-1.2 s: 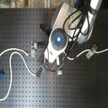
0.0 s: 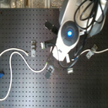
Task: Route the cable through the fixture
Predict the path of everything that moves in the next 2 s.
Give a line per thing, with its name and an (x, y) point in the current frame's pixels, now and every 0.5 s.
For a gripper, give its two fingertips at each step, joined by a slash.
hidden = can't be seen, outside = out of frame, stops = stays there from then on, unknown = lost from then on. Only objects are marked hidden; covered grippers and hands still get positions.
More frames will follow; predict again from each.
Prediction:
robot's right gripper: (64, 43)/(64, 42) (64, 42)/(64, 41) (63, 42)/(63, 41) (61, 42)/(62, 41) (61, 40)/(62, 39)

